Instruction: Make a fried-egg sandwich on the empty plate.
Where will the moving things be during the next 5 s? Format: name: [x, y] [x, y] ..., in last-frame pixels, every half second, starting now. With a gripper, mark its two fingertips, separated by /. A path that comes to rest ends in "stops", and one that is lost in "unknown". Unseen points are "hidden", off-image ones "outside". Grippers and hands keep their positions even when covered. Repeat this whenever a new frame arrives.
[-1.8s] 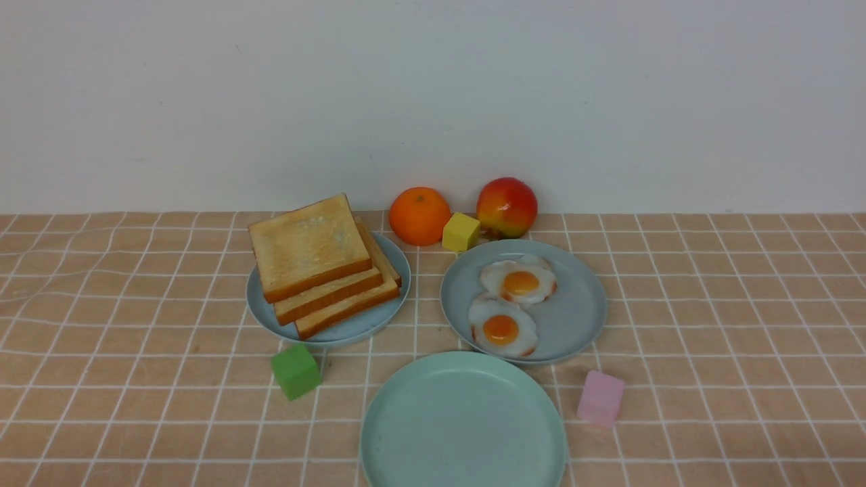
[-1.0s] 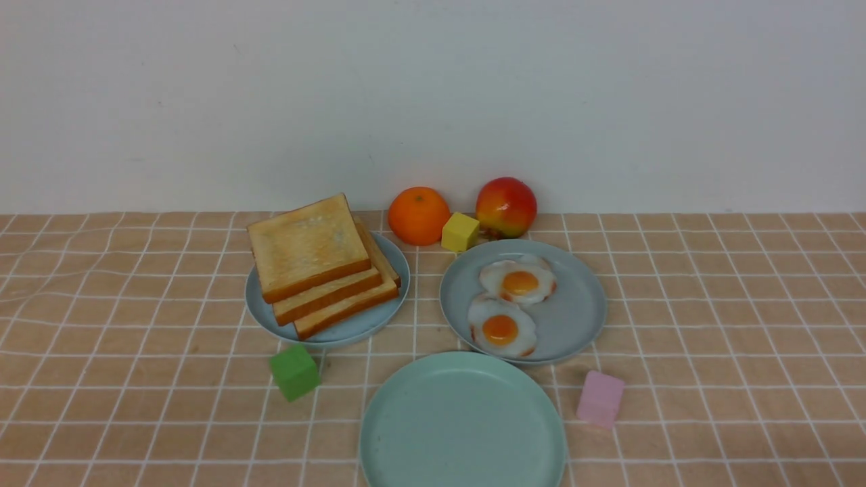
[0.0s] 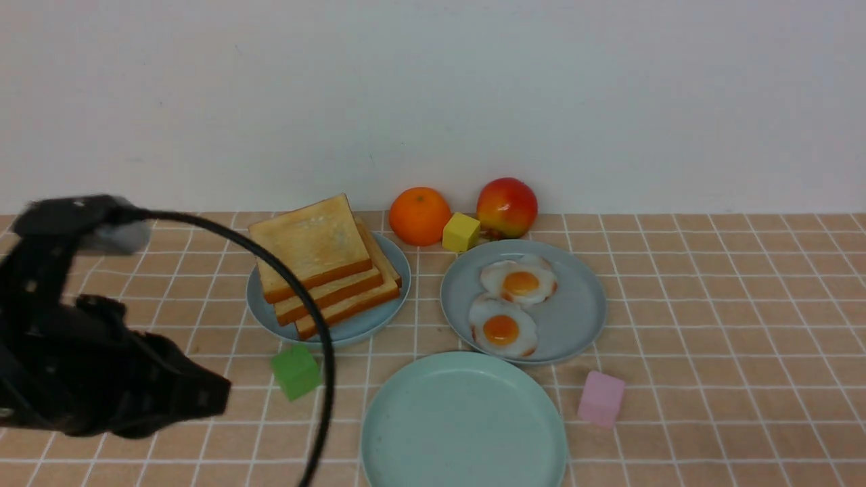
toast slice: [310, 248] [310, 248] [311, 248] [315, 246] [307, 245] [342, 259] [454, 430] [460, 433] stops
robot's left gripper: [214, 392]/[219, 393] [247, 264]/[247, 264] [301, 249]/[314, 267] [307, 247]/[330, 280] [322, 267]/[325, 271] [374, 247]/[375, 247] [488, 451]/[489, 451] [480, 425]/[496, 458] [475, 324]/[493, 342] [328, 320]/[328, 320] [257, 313]/[257, 313]
robot's right gripper: outside [836, 397]/[837, 396] [826, 400]/[827, 398] [825, 394]/[827, 391] [825, 395]/[828, 391] [826, 395]/[829, 391] [827, 399]/[830, 394] [826, 404]/[833, 393] [767, 369]/[801, 342] [697, 375]/[714, 365] [625, 326]/[643, 320]

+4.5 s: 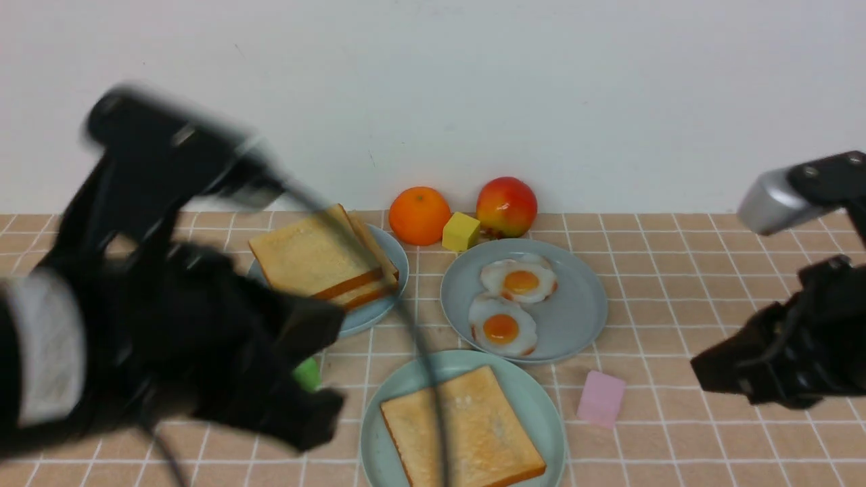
fried egg: [518, 281] [518, 281] [518, 281] [515, 281] [512, 280] [508, 277] [525, 276] [462, 377] [452, 424] [457, 438] [457, 440]
robot's left gripper: [328, 320]/[328, 320] [257, 313]/[257, 313] [265, 303]/[265, 303] [279, 293]/[279, 293] [281, 298]/[282, 298] [282, 300]/[283, 300] [281, 304]/[283, 304] [268, 308]/[271, 309] [265, 309]/[269, 311] [257, 320]/[263, 322] [326, 308]/[326, 308]
robot's right gripper: [697, 375]/[714, 365] [625, 326]/[643, 320] [552, 281]/[582, 284] [534, 282]/[561, 295] [521, 277]/[546, 291] [531, 273]/[541, 278] [545, 232]/[551, 235] [484, 373]/[491, 376] [467, 401]/[476, 406] [511, 336]/[552, 349] [697, 226]/[698, 226]

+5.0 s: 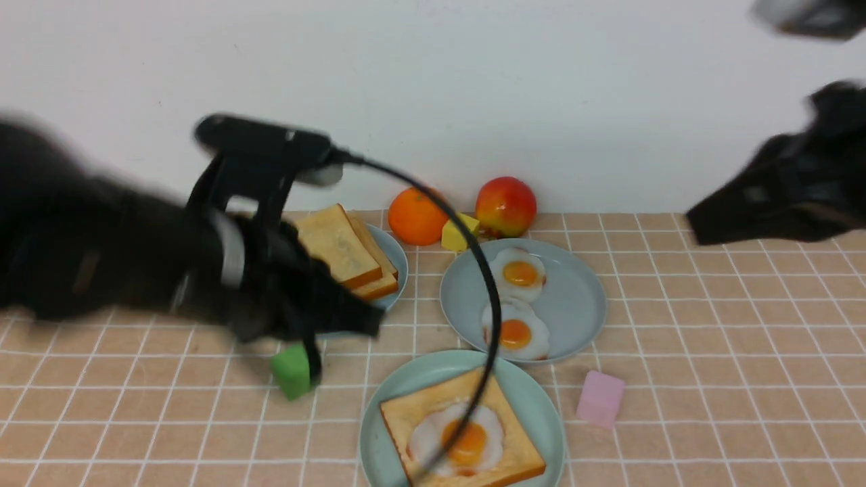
toast slice: [315, 260] [315, 260] [319, 260] [364, 298] [408, 336] [449, 407] [462, 428] stops
robot's left gripper: [326, 308]/[326, 308] [310, 275]/[318, 282] [306, 271]/[330, 298] [319, 273]/[324, 278] [382, 283]/[386, 288] [471, 441]/[474, 446] [473, 464]/outside [462, 400]/[486, 428] [317, 422]/[317, 422] outside outside
robot's right gripper: [697, 226]/[698, 226] [787, 215]/[789, 214] [779, 231]/[782, 230] [777, 230]/[781, 228] [773, 234]/[777, 232] [789, 272]/[794, 269] [842, 289]/[847, 283] [859, 296]/outside outside outside outside

